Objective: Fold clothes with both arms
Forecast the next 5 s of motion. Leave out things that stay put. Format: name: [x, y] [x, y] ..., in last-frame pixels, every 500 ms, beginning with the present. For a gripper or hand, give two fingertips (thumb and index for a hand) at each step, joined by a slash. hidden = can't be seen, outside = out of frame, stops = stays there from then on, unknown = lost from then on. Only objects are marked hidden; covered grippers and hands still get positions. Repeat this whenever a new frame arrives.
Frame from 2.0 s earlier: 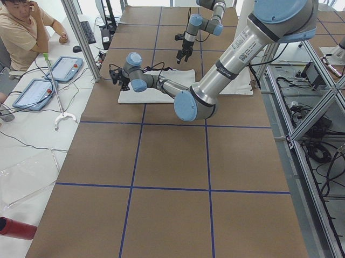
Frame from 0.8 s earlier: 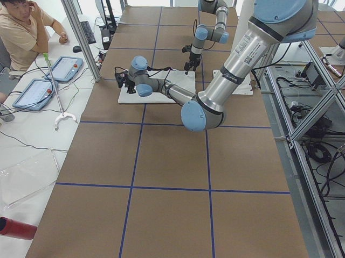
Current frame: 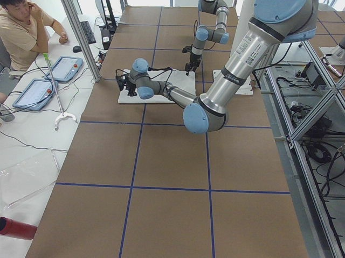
light grey shirt: [157, 86] [157, 86] [157, 86] [159, 86] [160, 85] [161, 85] [162, 85] [162, 85] [162, 84] stops
hand on the left: [30, 9]/[28, 4] [30, 9]/[28, 3] [30, 9]/[27, 3] [29, 8]/[27, 2] [29, 8]/[27, 2] [29, 8]/[27, 1] [33, 8]/[32, 2] [37, 9]/[38, 3] [42, 9]/[43, 4] stops
robot's left gripper: [129, 95]/[127, 90] [129, 96]/[127, 91] [130, 96]/[128, 91] [143, 90]/[141, 85] [172, 87]/[168, 82] [193, 96]/[189, 91] [200, 101]/[194, 96] [201, 101]/[196, 97] [202, 102]/[198, 98] [200, 99]/[200, 99] [203, 88]/[203, 88]
robot's right gripper: [187, 76]/[193, 73] [187, 75]/[192, 74] [188, 75]/[188, 74] [187, 72]/[188, 72] [191, 71]/[192, 71] [192, 71]/[193, 70] [193, 70]/[193, 70] [193, 70]/[193, 70] [193, 70]/[194, 70] [193, 70]/[194, 70] [195, 67]/[195, 67]

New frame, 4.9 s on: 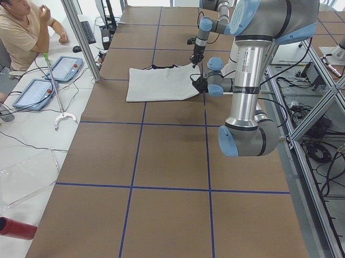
light grey shirt: [164, 83] [166, 82] [168, 81] [170, 79] [168, 79] [165, 78] [162, 78] stops
hand on the left: [41, 10]/[43, 5] [41, 9]/[43, 5] [42, 9]/[44, 5] [42, 9]/[45, 4] [39, 9]/[43, 4] [37, 8]/[40, 3] [34, 8]/[37, 2] [34, 8]/[35, 2] [35, 10]/[35, 3] [42, 17]/[45, 13] [49, 24]/[55, 23]
robot's left gripper: [202, 92]/[202, 91] [206, 82]/[206, 82] [208, 79]/[208, 79] [193, 71]/[193, 71] [169, 74]/[169, 74] [158, 80]/[158, 80] [151, 85]/[150, 85] [136, 94]/[134, 88] [134, 99]/[133, 91] [123, 117]/[126, 109] [111, 139]/[121, 127]
robot's right gripper: [194, 68]/[194, 68] [203, 65]/[204, 65] [209, 61]/[209, 61] [196, 57]/[197, 57] [176, 57]/[177, 57] [163, 61]/[163, 61] [154, 62]/[156, 61] [136, 56]/[143, 54] [134, 46]/[141, 43] [141, 30]/[145, 26] [150, 15]/[151, 10]

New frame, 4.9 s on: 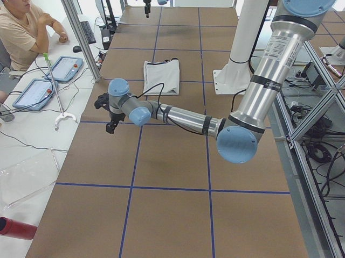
hand on the left: [47, 23]/[54, 21] [56, 31]/[62, 31] [63, 37]/[68, 38] [64, 38]/[68, 39] [64, 39]/[69, 40] stops
hand on the right: [61, 37]/[59, 41] [60, 36]/[62, 41] [60, 36]/[64, 41] [59, 36]/[64, 40] [59, 36]/[64, 40] stops
robot's left gripper: [113, 133]/[121, 122] [112, 160]/[123, 145] [113, 168]/[123, 151] [121, 175]/[130, 158] [122, 176]/[131, 159] [126, 180]/[135, 163] [127, 180]/[135, 163] [126, 180]/[133, 162] [130, 184]/[135, 165] stops
robot's right gripper: [148, 18]/[150, 13] [156, 11]/[158, 7] [159, 11]/[159, 7] [161, 10]/[161, 6] stops

